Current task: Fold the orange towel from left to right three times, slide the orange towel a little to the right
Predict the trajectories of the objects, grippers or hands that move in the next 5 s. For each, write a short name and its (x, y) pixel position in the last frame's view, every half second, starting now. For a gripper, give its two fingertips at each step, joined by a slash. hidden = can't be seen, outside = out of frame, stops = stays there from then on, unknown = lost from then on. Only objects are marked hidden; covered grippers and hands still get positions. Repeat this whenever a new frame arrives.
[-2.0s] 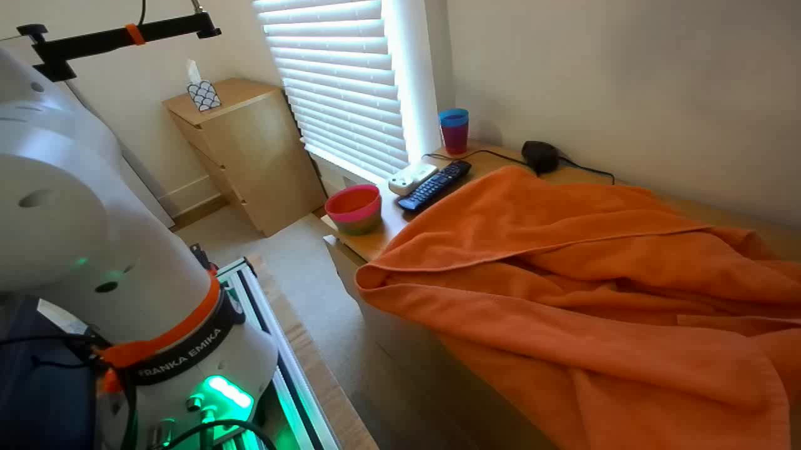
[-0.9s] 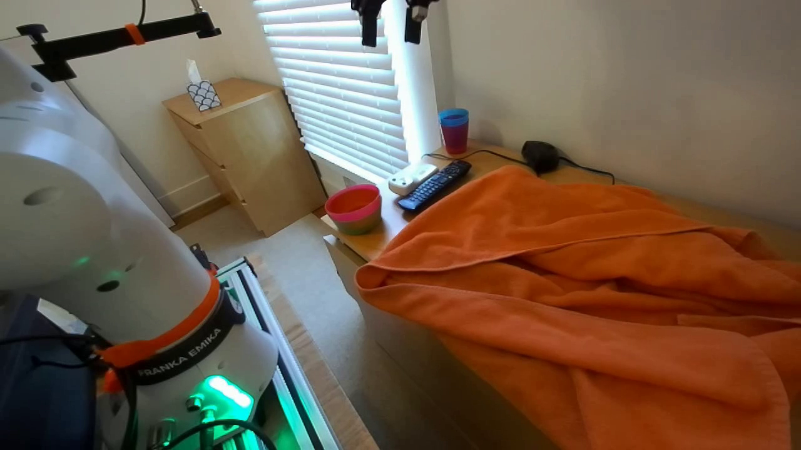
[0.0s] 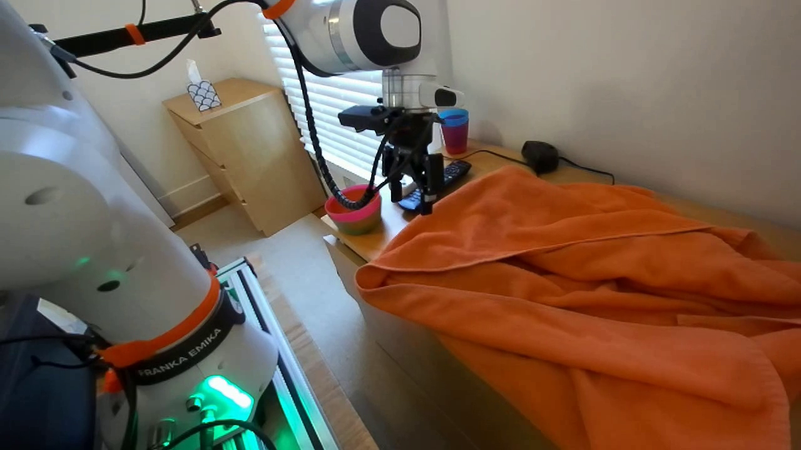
orange towel: (616, 300) (616, 300) (616, 300) (616, 300) (616, 300) (620, 300) (643, 302) (656, 297) (692, 270) (699, 277) (697, 300)
gripper: (426, 213)/(398, 202) (429, 213)/(401, 201) (443, 207)/(415, 196) (459, 219)/(441, 212) (455, 224)/(453, 223) (464, 219)/(463, 219) (594, 129)/(592, 129) (646, 102)/(644, 102) outside outside outside

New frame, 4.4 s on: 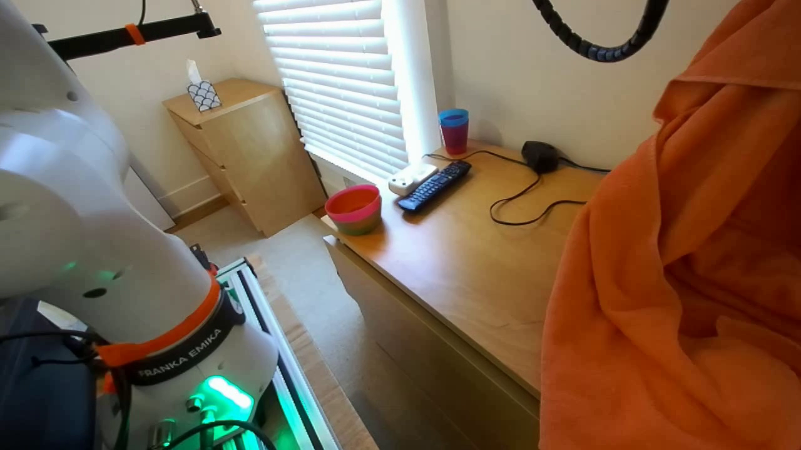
orange towel: (700, 273) (698, 295) (696, 318) (695, 333) stops
gripper: outside outside outside outside/(720, 160) (626, 159)/(574, 147) (600, 202)/(562, 186) (627, 201)/(582, 179) (625, 213)/(577, 195) (669, 231)/(607, 217) (638, 260)/(582, 246) (606, 275)/(571, 266)

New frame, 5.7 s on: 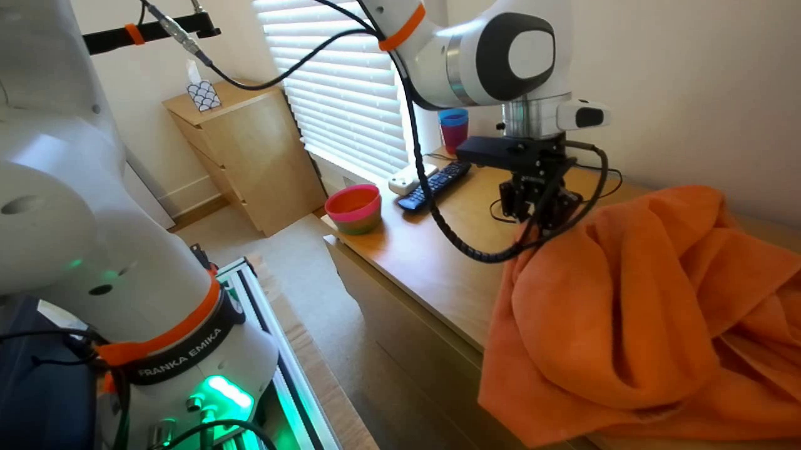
orange towel: (653, 324) (564, 258) (586, 267) (614, 282) (609, 288) (609, 280) (619, 284) (624, 284) stops
gripper: (542, 246)/(532, 242) (507, 164)/(498, 160) (621, 152)/(606, 150) (661, 239)/(644, 236) (640, 300)/(624, 293) (683, 189)/(624, 179) (650, 146)/(581, 138) (620, 217)/(564, 191) (617, 299)/(574, 259) (643, 259)/(598, 223) (634, 168)/(568, 146)

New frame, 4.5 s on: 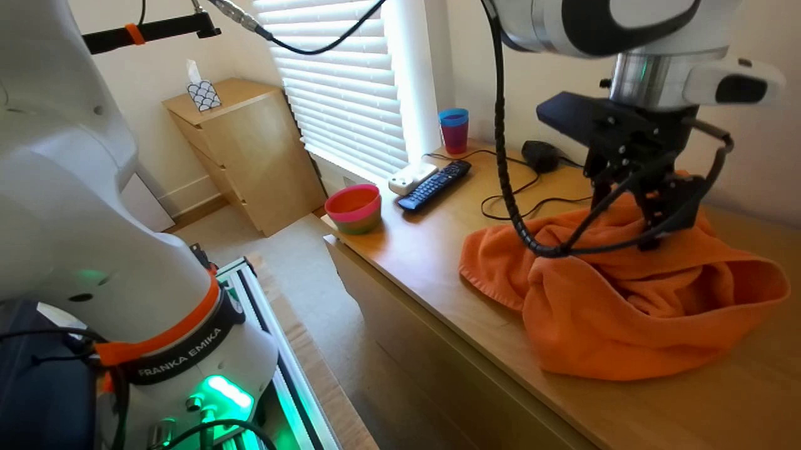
orange towel: (630, 281) (629, 281) (629, 281) (628, 281) (628, 281) (628, 281) (628, 281) (628, 281) (628, 279) (615, 267) (598, 252)
gripper: (646, 252)/(599, 216) (632, 167)/(565, 146) (618, 166)/(543, 149) (575, 197)/(508, 183) (496, 240)/(435, 225) (517, 237)/(457, 233) (511, 231)/(454, 230) (505, 247)/(452, 252) (504, 275)/(474, 277) (486, 278)/(482, 278) (455, 246)/(451, 246)

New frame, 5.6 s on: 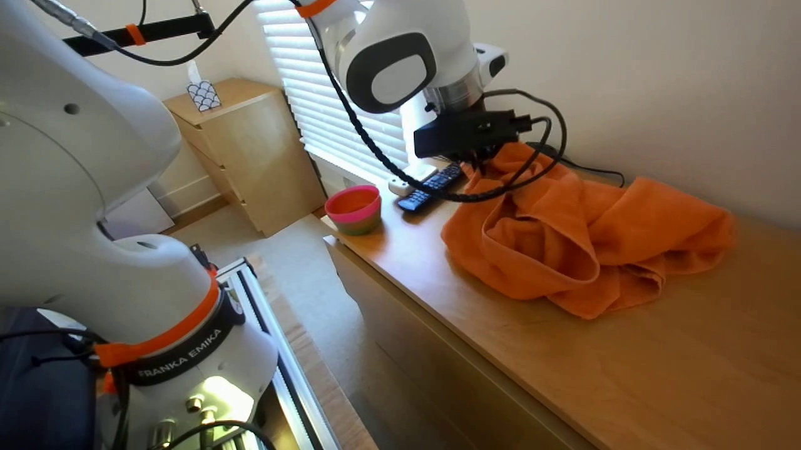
orange towel: (577, 234) (605, 200) (616, 204) (622, 216) (627, 228) (625, 237) (624, 235) (622, 222) stops
gripper: (482, 171)/(478, 172) (566, 71)/(562, 73) (584, 49)/(578, 52) (643, 112)/(637, 114) (647, 194)/(640, 196) (628, 260)/(621, 261) (665, 227)/(620, 230) (736, 112)/(639, 134) (676, 93)/(593, 104) (593, 160)/(528, 156) (571, 222)/(510, 210)

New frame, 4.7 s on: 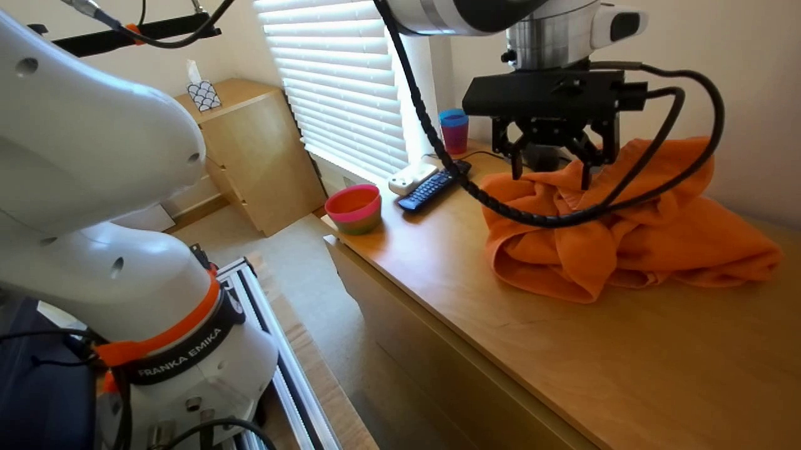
gripper: (584, 188)/(520, 181) (601, 235)/(533, 228) (626, 198)/(553, 198) (618, 128)/(548, 135) (635, 89)/(561, 101) (581, 126)/(520, 133) (564, 189)/(505, 197) (581, 225)/(517, 223) (570, 211)/(510, 210) (570, 209)/(512, 206) (583, 220)/(523, 214)

